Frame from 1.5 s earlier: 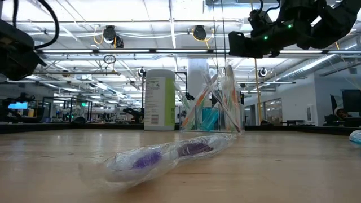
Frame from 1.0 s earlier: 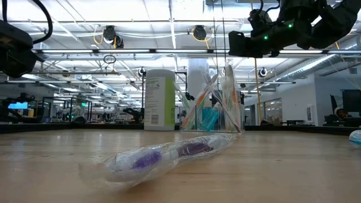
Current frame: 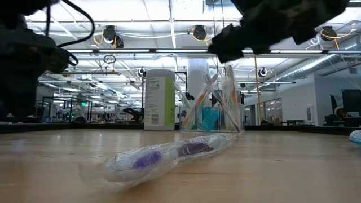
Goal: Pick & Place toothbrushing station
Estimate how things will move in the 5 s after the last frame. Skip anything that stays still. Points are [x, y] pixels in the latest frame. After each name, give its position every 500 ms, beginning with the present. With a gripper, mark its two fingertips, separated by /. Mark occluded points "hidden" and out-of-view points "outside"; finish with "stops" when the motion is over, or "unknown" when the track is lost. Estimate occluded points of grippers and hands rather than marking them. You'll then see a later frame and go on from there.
wrapped purple toothbrush: [166, 156] [167, 156] [168, 156] [156, 78] [152, 27] [159, 16] [158, 15] [158, 16] [156, 29] [171, 46] [181, 83]
robot's left gripper: [24, 118]/[30, 113] [78, 104]/[81, 96] [88, 99]/[89, 89] [116, 73]/[109, 67] [148, 36]/[143, 37] [152, 11]/[147, 14] [150, 2]/[144, 4] [148, 1]/[147, 1] [152, 16]/[152, 16] [172, 40]/[172, 40] [182, 75]/[183, 75]
robot's right gripper: [218, 34]/[208, 41] [213, 93]/[197, 97] [223, 151]/[208, 148] [194, 60]/[191, 60] [168, 40]/[167, 40] [165, 21]/[164, 21] [164, 20]/[164, 21] [164, 21]/[163, 21] [173, 46]/[172, 47] [199, 44]/[201, 45] [206, 59]/[206, 58]

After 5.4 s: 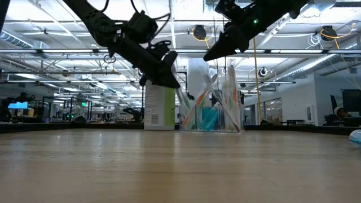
wrapped dark-handled toothbrush: [222, 103] [220, 103] [218, 103] [218, 103] [218, 103] [218, 103] [218, 103] [225, 103] [235, 100] [240, 100] [239, 99]
robot's left gripper: [178, 87]/[179, 86] [178, 95]/[179, 95] [172, 88]/[176, 87] [152, 62]/[155, 59] [154, 55]/[156, 53] stops
robot's right gripper: [206, 58]/[206, 57] [205, 58]/[206, 57] [197, 45]/[200, 45] [175, 38]/[177, 42] [198, 68]/[202, 67] [193, 63]/[197, 62] [194, 76]/[199, 74] [203, 79]/[203, 79] [227, 69]/[228, 69] [237, 72]/[239, 72] [242, 76]/[248, 75]

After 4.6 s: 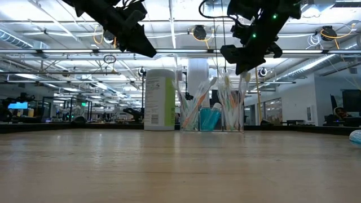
robot's left gripper: [154, 56]/[155, 54] [154, 56]/[155, 54] [165, 49]/[166, 46] [207, 57]/[210, 55] [217, 81]/[222, 82] [206, 81]/[211, 82] [192, 79]/[198, 81] [175, 65]/[180, 67] [199, 69]/[203, 69] [206, 76]/[212, 74] [205, 78]/[213, 76]
robot's right gripper: [239, 74]/[242, 74] [241, 75]/[248, 73] [241, 67]/[249, 67] [232, 59]/[239, 60] [233, 59]/[240, 59] [232, 59]/[240, 59] [232, 59]/[239, 59] [231, 59]/[238, 61] stops

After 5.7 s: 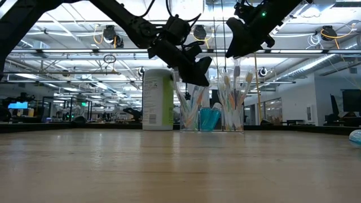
wrapped dark-handled toothbrush: [235, 99] [235, 99] [235, 99] [235, 99] [235, 99] [235, 99] [234, 99] [230, 100] [227, 101] stops
wrapped orange toothbrush: [197, 101] [191, 100] [187, 100] stops
robot's left gripper: [205, 84]/[208, 84] [191, 75]/[191, 75] [178, 82]/[178, 82] [182, 84]/[182, 84] [183, 86]/[184, 86] [183, 85]/[183, 85] [178, 79]/[183, 80] [160, 47]/[164, 46] [139, 29]/[142, 27] [135, 44]/[137, 41] [139, 48]/[141, 45]
robot's right gripper: [228, 57]/[235, 58] [228, 57]/[235, 58] [229, 57]/[236, 59] [229, 57]/[235, 58] [229, 57]/[236, 58] [229, 57]/[236, 58] [229, 57]/[236, 58] [227, 55]/[233, 57] [222, 36]/[226, 41] [270, 61]/[279, 72] [341, 89]/outside

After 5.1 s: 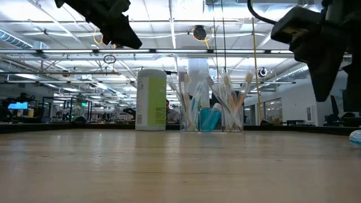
small blue mouthwash bottle: [356, 138] [356, 138] [356, 138] [349, 138] [307, 126] [236, 100] [208, 86] [215, 88] [214, 100] [214, 111] [215, 115]
robot's right gripper: [327, 92]/[356, 99] [360, 116]/outside [351, 138]/outside [352, 142]/outside [254, 101]/[261, 108] [201, 74]/[205, 79] [207, 76]/[211, 79] [216, 74]/[220, 75] [212, 88]/[217, 89] [213, 100]/[218, 101] [210, 103]/[219, 104]

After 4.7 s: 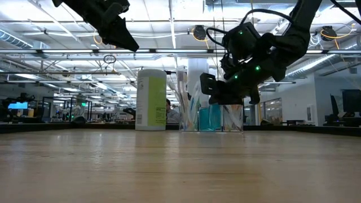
wrapped grey-white toothbrush: hidden hidden hidden hidden hidden hidden hidden hidden hidden [141, 38] [192, 55]
robot's left gripper: [137, 51]/[138, 49] [137, 51]/[138, 49] [133, 55]/[134, 53] [87, 69]/[89, 63] [3, 100]/[10, 99] outside outside outside [76, 81]/[76, 81] [159, 14]/[159, 14] [192, 40]/[192, 40]
robot's right gripper: [212, 102]/[219, 103] [208, 94]/[219, 95] [206, 62]/[215, 64] [203, 58]/[209, 60] [202, 53]/[209, 54] [204, 54]/[212, 55] [204, 54]/[211, 55] [204, 54]/[211, 55] [204, 53]/[211, 55] [204, 53]/[211, 54] [207, 62]/[214, 63]

